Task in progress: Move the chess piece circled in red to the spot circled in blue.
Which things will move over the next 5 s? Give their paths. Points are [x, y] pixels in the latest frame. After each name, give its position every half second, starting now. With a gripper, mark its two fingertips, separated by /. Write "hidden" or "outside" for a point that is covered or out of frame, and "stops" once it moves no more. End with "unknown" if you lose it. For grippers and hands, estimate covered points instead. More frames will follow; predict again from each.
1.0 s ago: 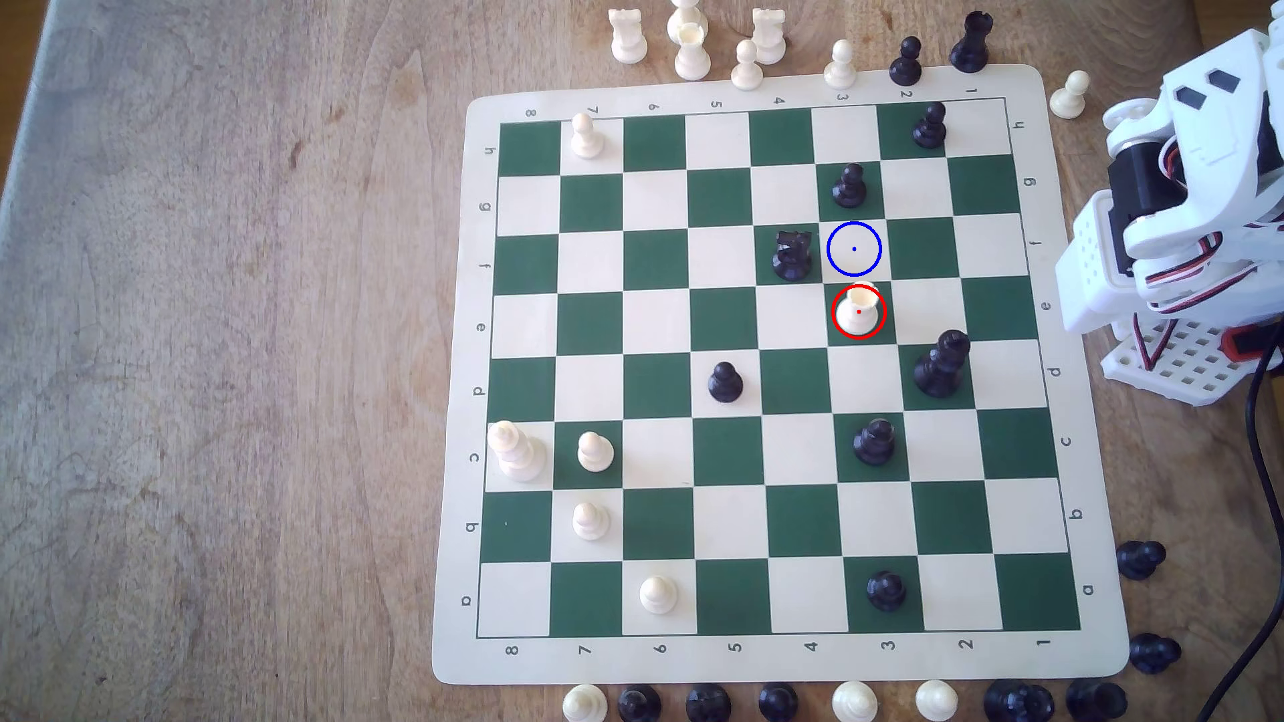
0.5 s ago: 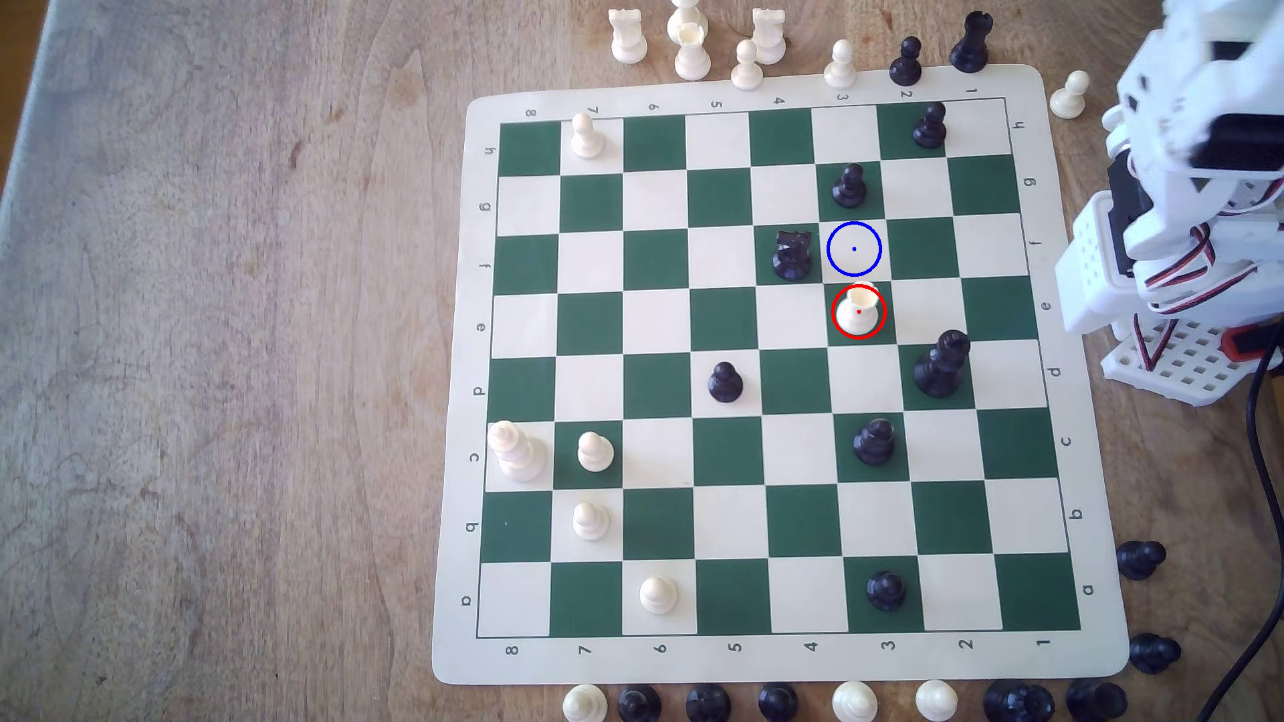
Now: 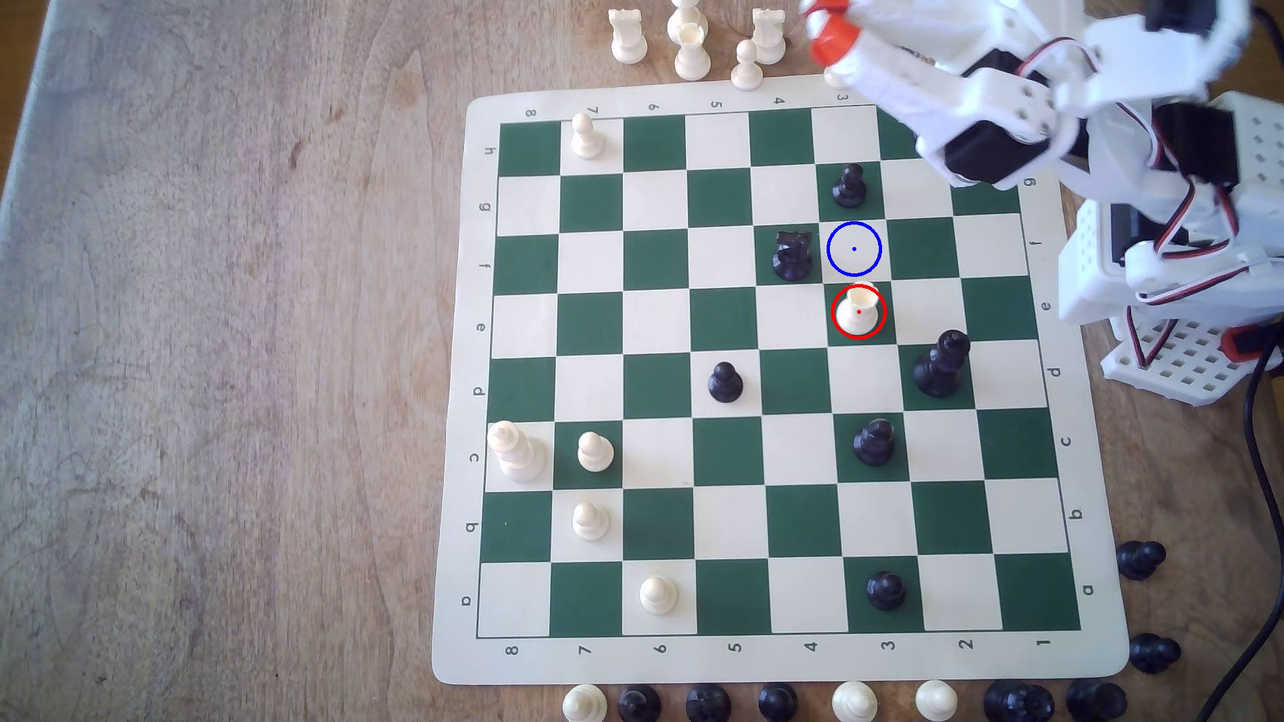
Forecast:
white rook: [857, 309] [857, 309] [857, 309] [857, 309] [857, 309] [857, 309] [857, 309] [857, 309] [845, 302] [851, 268] [856, 247]
gripper: [804, 50]/[804, 50] [854, 210]/[853, 208] [930, 297]/[922, 277] [897, 272]/[892, 248] [865, 293]/[865, 266] [854, 294]/[857, 260] [857, 302]/[860, 276] [854, 309]/[856, 285] [842, 311]/[843, 293] [857, 269]/[859, 251] [859, 250]/[862, 233]

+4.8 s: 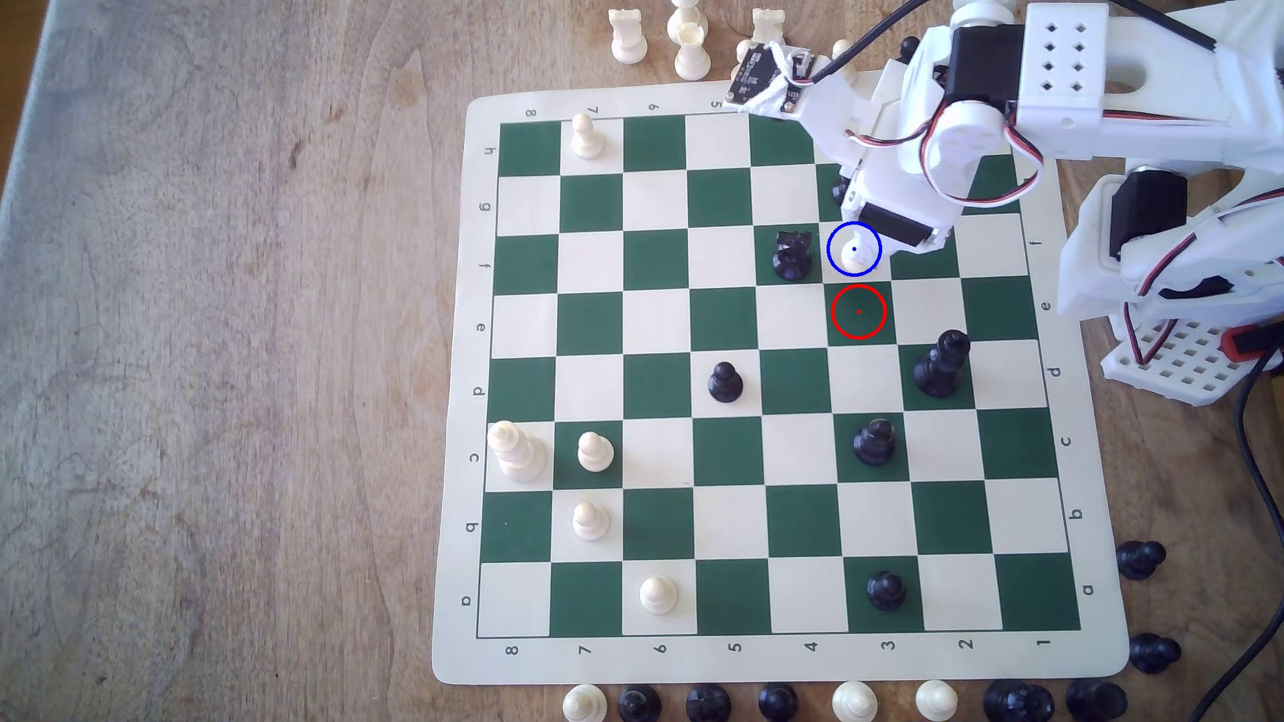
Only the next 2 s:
gripper: [863, 252]/[865, 235] [852, 242]/[855, 226] [855, 246]/[858, 230] [855, 250]/[859, 223] [849, 239]/[857, 192]

